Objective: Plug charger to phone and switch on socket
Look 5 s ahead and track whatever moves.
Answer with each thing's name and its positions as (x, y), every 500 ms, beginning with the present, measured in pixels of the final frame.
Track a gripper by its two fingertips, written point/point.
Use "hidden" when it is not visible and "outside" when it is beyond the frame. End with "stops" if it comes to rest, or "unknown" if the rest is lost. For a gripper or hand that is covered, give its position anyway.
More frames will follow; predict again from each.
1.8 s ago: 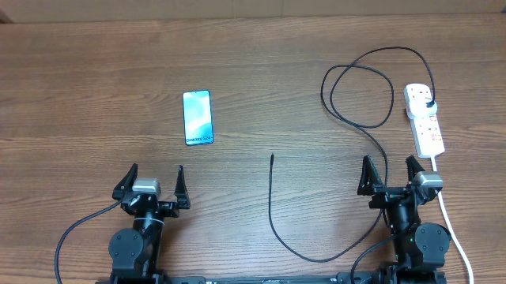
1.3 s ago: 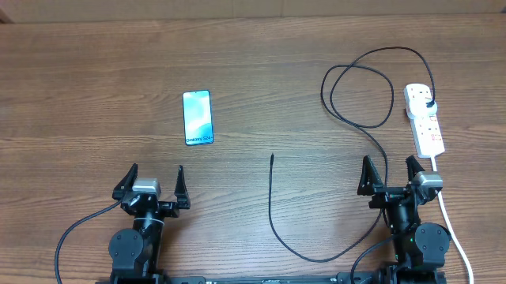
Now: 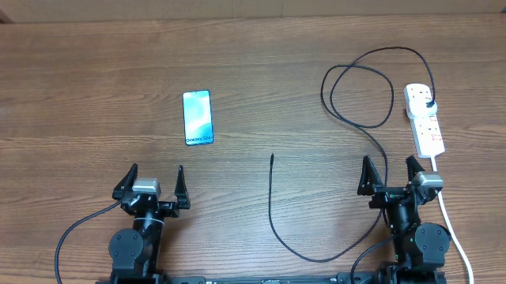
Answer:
robot's left gripper: (138, 166)/(181, 168) (138, 166)/(181, 168) (138, 166)/(181, 168) (138, 166)/(181, 168) (138, 166)/(180, 167) (134, 166)/(178, 168) (127, 133)/(173, 135) (130, 92)/(175, 95) (146, 106)/(186, 107) (172, 108)/(210, 107) (175, 104)/(213, 100)

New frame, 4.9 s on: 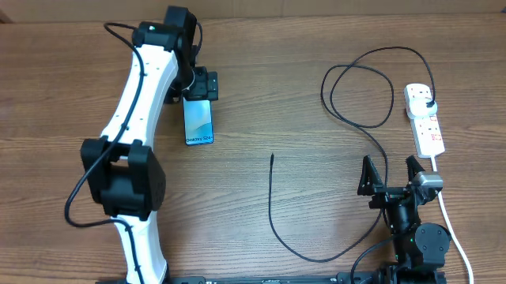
robot's left gripper: (174, 103)/(212, 100) (177, 102)/(213, 97) (177, 103)/(213, 96) (178, 113)/(214, 106) (180, 118)/(215, 113) (182, 122)/(216, 117) (181, 120)/(215, 115) (180, 119)/(213, 113) (179, 119)/(212, 113) (180, 119)/(213, 112) (184, 117)/(217, 111)

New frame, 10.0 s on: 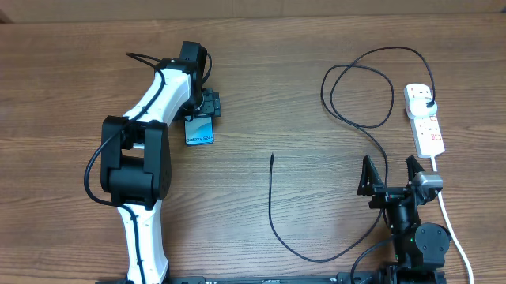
smartphone with blue screen: (198, 118) (198, 118) (198, 118) (198, 118) (198, 119) (198, 117) (206, 109) (231, 96) (251, 82) (259, 78) (261, 77)
robot's left gripper: (185, 118)/(214, 115) (186, 118)/(213, 115) (186, 118)/(212, 115) (187, 118)/(212, 115) (186, 118)/(211, 116) (186, 116)/(211, 113) (192, 108)/(217, 105) (229, 94)/(249, 85) (248, 86)/(259, 67) (257, 87)/(263, 59) (259, 87)/(263, 57)

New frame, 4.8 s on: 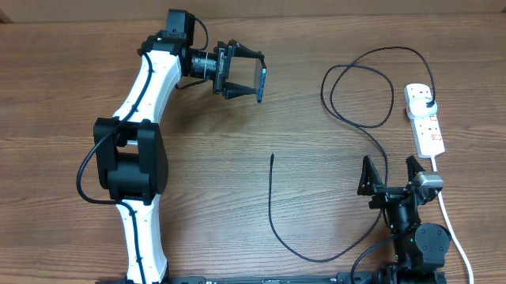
robot's right gripper: (367, 158)/(407, 158) (367, 158)/(407, 158) (367, 158)/(407, 158) (367, 158)/(407, 158) (367, 158)/(407, 158) (367, 158)/(407, 158) (367, 158)/(407, 158) (368, 157)/(408, 157) (366, 160)/(405, 160) (365, 146)/(404, 147) (349, 124)/(383, 123)

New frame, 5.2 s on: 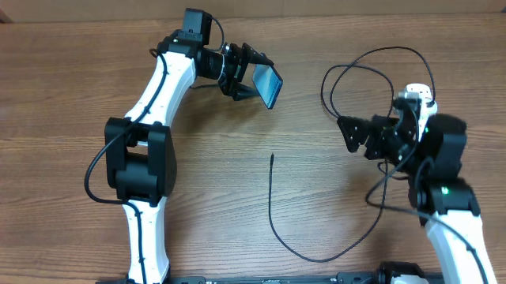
smartphone with blue screen: (266, 82) (274, 84) (294, 92) (312, 98) (327, 102) (340, 106) (341, 107) (344, 110) (348, 111) stops
robot's left gripper: (261, 89)/(271, 64) (270, 92)/(282, 68) (289, 99)/(303, 75) (308, 105)/(323, 81) (326, 115)/(342, 91) (331, 117)/(347, 93) (333, 118)/(349, 94) (338, 120)/(355, 96) (341, 122)/(358, 99) stops
robot's right gripper: (339, 119)/(370, 118) (328, 118)/(352, 115) (332, 115)/(356, 118) (333, 114)/(357, 123) (326, 118)/(352, 127) (332, 113)/(359, 127) (336, 113)/(358, 125) (340, 115)/(354, 123) (341, 116)/(353, 123) (343, 117)/(351, 122) (350, 120)/(350, 120)

